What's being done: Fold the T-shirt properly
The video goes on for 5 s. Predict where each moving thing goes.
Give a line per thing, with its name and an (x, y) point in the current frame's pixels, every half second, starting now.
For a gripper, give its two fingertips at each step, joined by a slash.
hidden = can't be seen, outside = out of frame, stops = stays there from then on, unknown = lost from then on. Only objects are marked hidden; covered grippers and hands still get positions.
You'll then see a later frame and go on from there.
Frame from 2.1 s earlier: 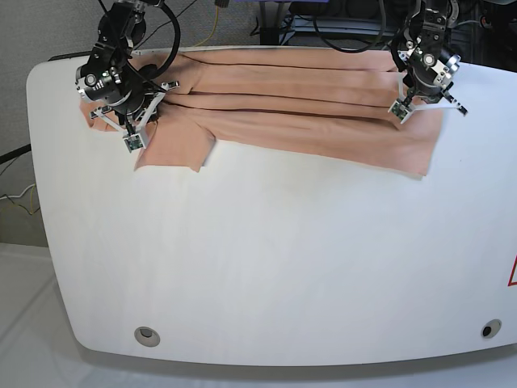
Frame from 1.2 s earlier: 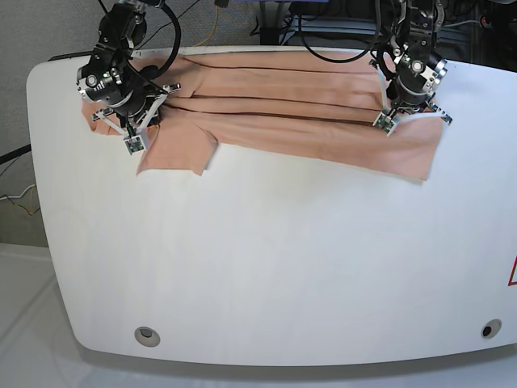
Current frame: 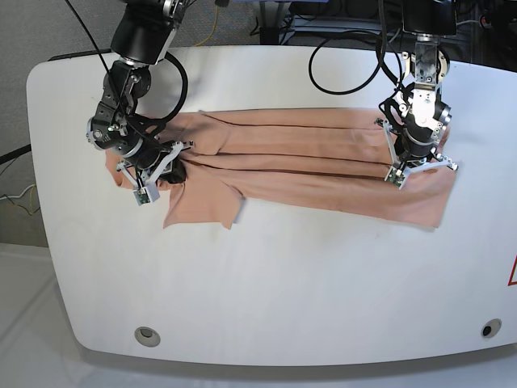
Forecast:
peach T-shirt: (285, 165) (284, 181) (280, 190) (277, 190) stops
robot's left gripper: (401, 159)/(400, 158) (403, 175)/(402, 174) (404, 186)/(403, 185) (403, 184)/(402, 183) (419, 199)/(406, 191) (426, 222)/(402, 207) (447, 212)/(421, 199) (448, 207)/(423, 193) stops
robot's right gripper: (181, 174)/(179, 175) (182, 189)/(180, 189) (176, 200)/(174, 201) (180, 204)/(159, 207) (176, 206)/(152, 211) (169, 229)/(143, 234) (180, 238)/(157, 241) (173, 234)/(151, 236) (168, 233)/(146, 234) (183, 232)/(162, 233) (177, 232)/(176, 232)

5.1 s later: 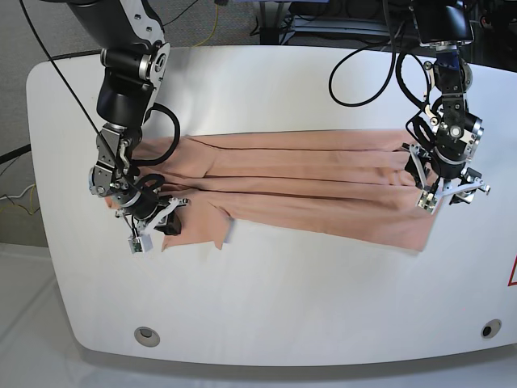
peach T-shirt: (276, 187) (276, 186) (276, 184) (277, 183) (277, 181) (275, 178) (270, 174) stops
robot's left gripper: (447, 203)/(422, 190) (447, 205)/(421, 191) (445, 206)/(420, 193) (445, 207)/(420, 193) (440, 206)/(415, 193) (438, 203)/(413, 190) (439, 204)/(414, 190) (440, 207)/(414, 194) (474, 211)/(437, 197) (491, 196)/(456, 192) (465, 175)/(436, 177)
robot's right gripper: (177, 232)/(176, 232) (173, 226)/(172, 226) (169, 217)/(168, 217) (170, 193)/(169, 193) (166, 171)/(165, 172) (162, 163)/(161, 163) (157, 148)/(155, 148) (180, 153)/(135, 171) (180, 159)/(134, 177) stops

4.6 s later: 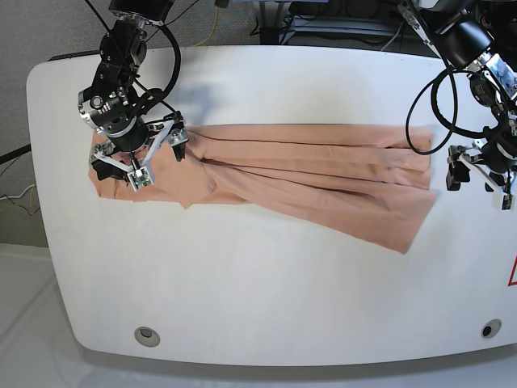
peach T-shirt: (270, 174) (270, 174) (270, 174) (269, 172) (269, 171) (268, 170) (265, 173) (253, 173) (231, 173) (214, 171) (201, 167)
robot's left gripper: (485, 190)/(452, 188) (463, 175)/(435, 177) (445, 165)/(422, 170) (430, 169)/(408, 175) (407, 170)/(396, 172) (410, 179)/(408, 179) (405, 198)/(404, 198) (361, 208)/(359, 208) (290, 204)/(288, 203) (247, 185)/(245, 184) (219, 170)/(217, 169)
robot's right gripper: (180, 159)/(134, 177) (180, 158)/(135, 176) (180, 158)/(134, 176) (179, 158)/(134, 176) (178, 157)/(133, 175) (179, 157)/(133, 175) (179, 154)/(134, 171) (180, 150)/(135, 168) (180, 150)/(135, 168) (180, 147)/(135, 164) (180, 146)/(135, 164)

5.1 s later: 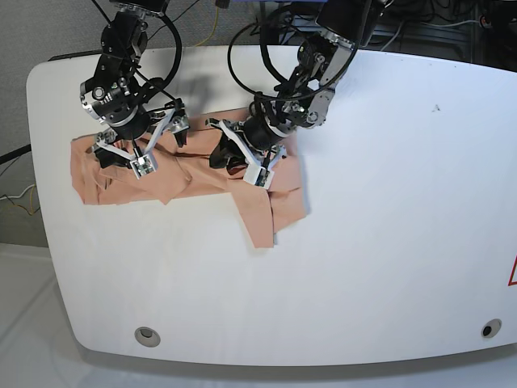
peach T-shirt: (199, 166) (200, 166) (204, 168) (207, 170) (210, 171) (210, 171) (212, 172) (226, 175) (242, 179) stops
robot's left gripper: (219, 170)/(217, 169) (256, 177)/(239, 171) (279, 193)/(243, 178) (284, 202)/(248, 183) (250, 188)/(239, 179) (247, 186)/(246, 185) (252, 170)/(251, 169) (282, 175)/(281, 174) (290, 176)/(289, 175) stops
robot's right gripper: (180, 146)/(135, 164) (180, 146)/(135, 164) (181, 147)/(136, 165) (181, 146)/(136, 164) (185, 146)/(140, 164) (185, 145)/(140, 163) (185, 144)/(140, 162) (166, 155)/(120, 166) (146, 166)/(101, 170) (147, 172)/(108, 166) (143, 186)/(112, 174)

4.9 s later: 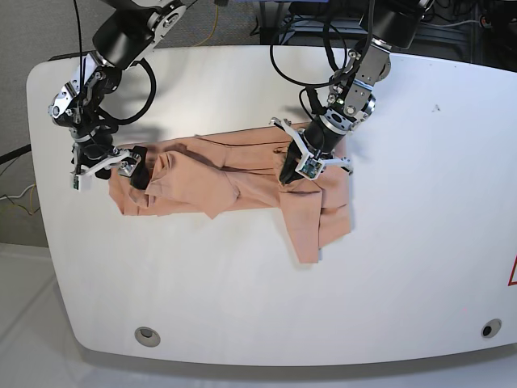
peach T-shirt: (243, 179) (244, 180) (246, 180) (247, 179) (263, 182) (284, 184) (291, 185) (297, 185) (296, 182) (293, 177) (294, 177)
robot's left gripper: (290, 176)/(289, 176) (290, 176)/(289, 175) (290, 176)/(289, 176) (289, 176)/(288, 176) (288, 176)/(287, 176) (289, 176)/(287, 176) (286, 177)/(285, 176) (287, 174)/(285, 174) (290, 174)/(284, 170) (308, 184)/(276, 167) (304, 192)/(271, 173)
robot's right gripper: (143, 185)/(111, 174) (151, 187)/(121, 175) (171, 175)/(147, 172) (161, 170)/(159, 170) (190, 184)/(188, 184) (233, 187)/(231, 188) (277, 181)/(275, 182) (295, 176)/(293, 178) (302, 173)/(288, 184) (307, 159)/(275, 185) (308, 166)/(276, 190)

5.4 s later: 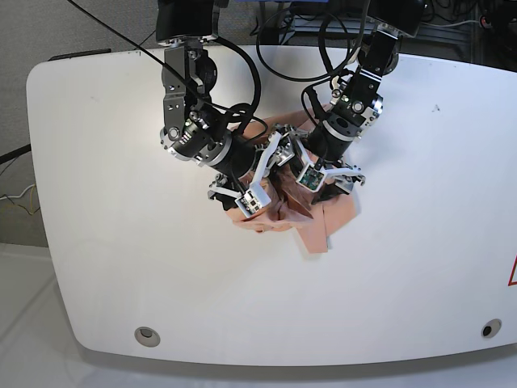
robot's left gripper: (307, 200)/(273, 180) (322, 210)/(287, 191) (347, 201)/(310, 186) (401, 179)/(365, 173) (423, 175)/(387, 171) (425, 175)/(389, 171) (425, 176)/(389, 172) (425, 178)/(389, 174) (418, 182)/(382, 177) (417, 178)/(381, 172) (415, 177)/(380, 171)
robot's right gripper: (309, 172)/(277, 197) (313, 177)/(281, 202) (321, 178)/(289, 201) (313, 172)/(281, 194) (316, 163)/(284, 184) (341, 140)/(313, 165) (344, 127)/(316, 152) (340, 137)/(312, 162) (355, 148)/(328, 178) (369, 127)/(345, 159) (367, 125)/(342, 155)

